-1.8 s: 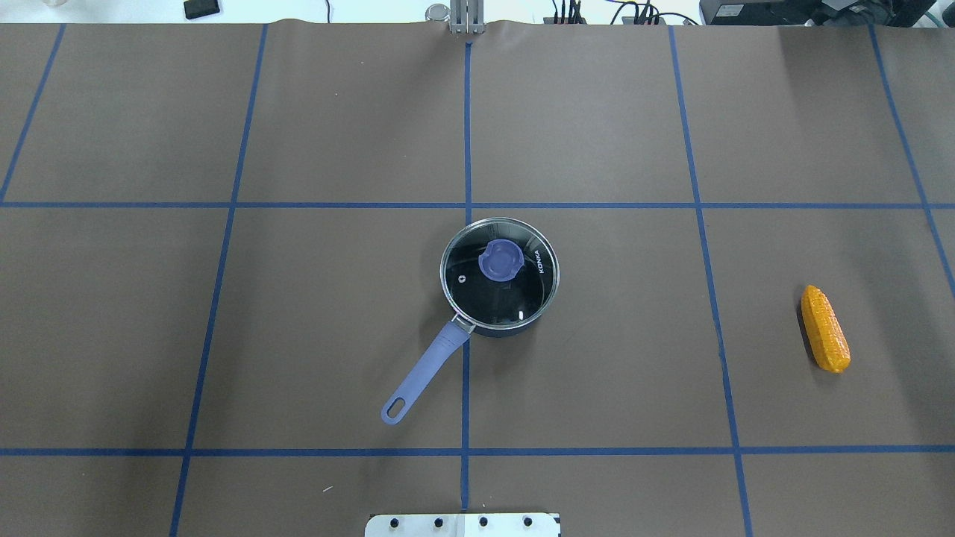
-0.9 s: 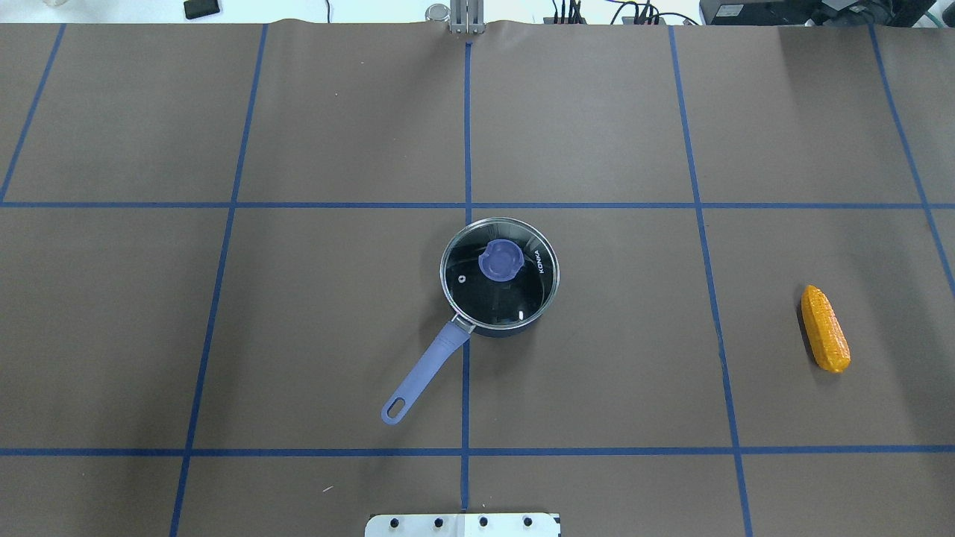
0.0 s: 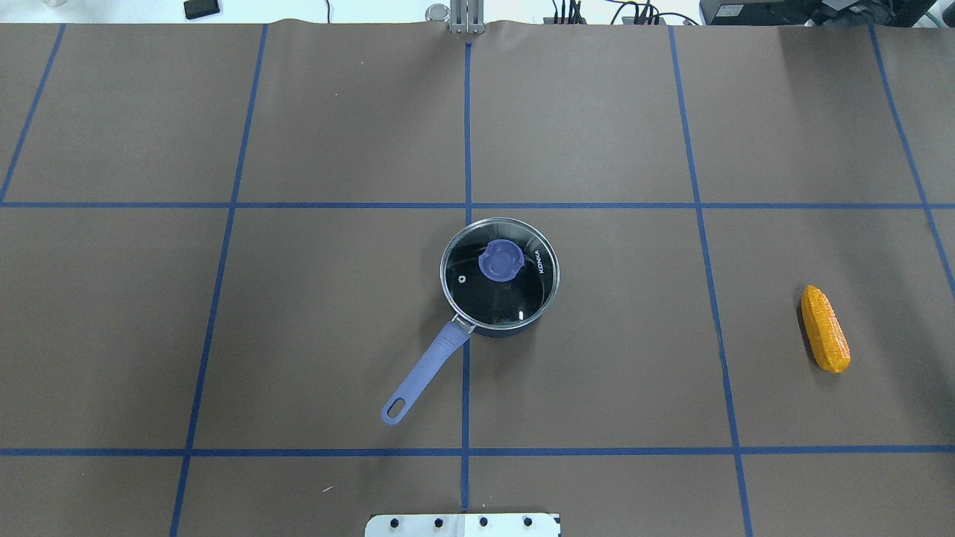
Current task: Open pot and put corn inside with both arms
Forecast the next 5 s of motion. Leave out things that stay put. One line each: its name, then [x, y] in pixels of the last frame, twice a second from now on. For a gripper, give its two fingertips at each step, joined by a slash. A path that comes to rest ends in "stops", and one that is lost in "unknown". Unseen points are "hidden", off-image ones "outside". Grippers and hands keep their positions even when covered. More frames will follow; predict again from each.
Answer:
glass lid with blue knob: [500, 273] [500, 273] [500, 273] [500, 273] [500, 273] [500, 273] [502, 273] [504, 273] [505, 271] [491, 270] [384, 271]
robot's left gripper: outside outside outside/[26, 130] [188, 166]/[257, 173] [359, 206]/[427, 206] [462, 242]/[524, 235] [479, 254]/[538, 246] [477, 255]/[536, 247] [484, 255]/[526, 250] [471, 253]/[515, 249] [355, 245]/[402, 251]

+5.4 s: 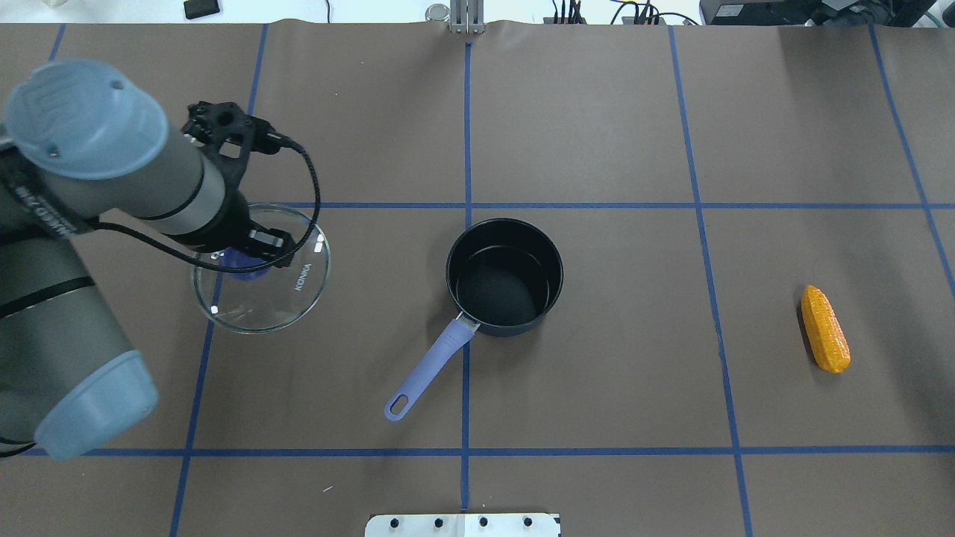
glass lid with blue knob: [260, 268] [146, 309] [124, 329] [115, 342] stops
robot's left gripper: [233, 245]/[278, 259] [121, 281]/[160, 302] [80, 307]/[113, 328] [92, 319]/[120, 340] [77, 302]/[118, 330] outside/[44, 250] outside outside stops
robot's right gripper: outside outside outside outside outside outside outside [925, 183]/outside [831, 248]/[883, 246] [804, 308]/[856, 303] [795, 327]/[839, 320]

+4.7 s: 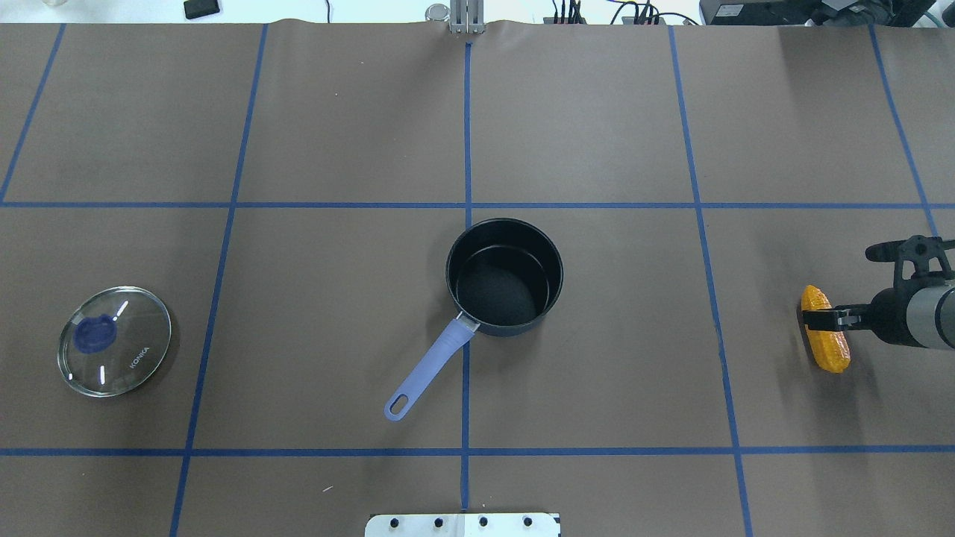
yellow corn cob: [825, 330] [825, 330] [731, 300] [629, 268] [514, 247] [489, 265] [493, 276] [485, 279] stops
robot's right gripper: [800, 318]/[850, 312] [797, 329]/[826, 324] [774, 321]/[796, 316] [648, 268]/[672, 266] [498, 243]/[526, 247] [469, 249]/[497, 254] [456, 239]/[516, 248] [535, 183]/[595, 187] [740, 125]/[801, 114] [946, 158]/outside outside

